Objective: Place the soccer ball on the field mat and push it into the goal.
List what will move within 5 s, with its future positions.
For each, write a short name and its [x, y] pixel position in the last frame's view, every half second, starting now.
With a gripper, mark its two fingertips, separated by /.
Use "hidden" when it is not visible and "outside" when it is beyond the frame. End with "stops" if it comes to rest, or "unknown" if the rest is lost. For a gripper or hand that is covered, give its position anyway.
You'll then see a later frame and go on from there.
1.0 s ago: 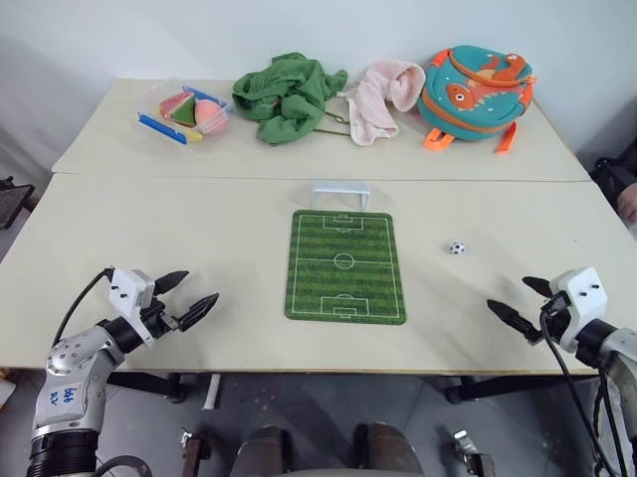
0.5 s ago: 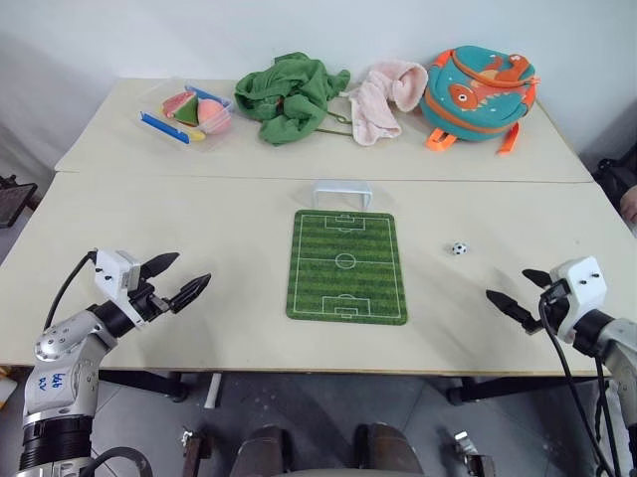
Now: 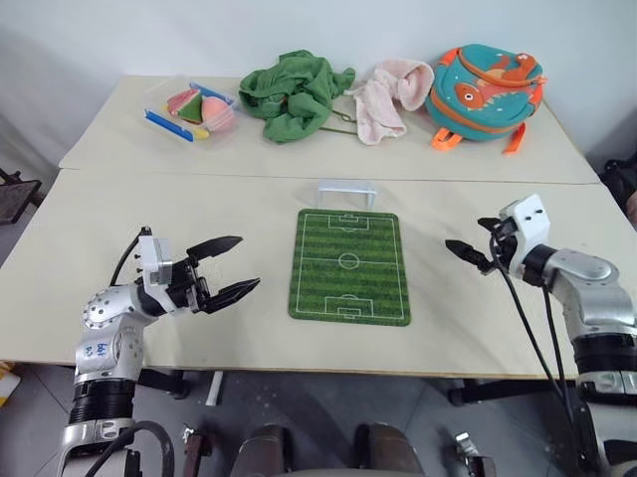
small black and white soccer ball: hidden [457, 247] [421, 264] [360, 292] [337, 301] [337, 298] hidden [337, 298] [333, 234] [331, 189] [329, 194]
left gripper: [261, 279]/[243, 238] [262, 289]/[246, 248] [254, 300]/[240, 258] [240, 315]/[229, 272] [233, 325]/[223, 281] [233, 322]/[222, 279] [234, 320]/[223, 277] [236, 322]/[225, 277] [238, 311]/[226, 268] [233, 288]/[215, 253] [218, 278]/[196, 246]
right gripper: [445, 241]/[477, 221] [441, 249]/[459, 235] [408, 268]/[415, 257] [351, 299]/[352, 286] [328, 315]/[326, 295] [324, 312]/[323, 283] [323, 302]/[323, 279] [328, 308]/[328, 299] [353, 229]/[355, 224] [413, 227]/[419, 212] [448, 287]/[461, 250]

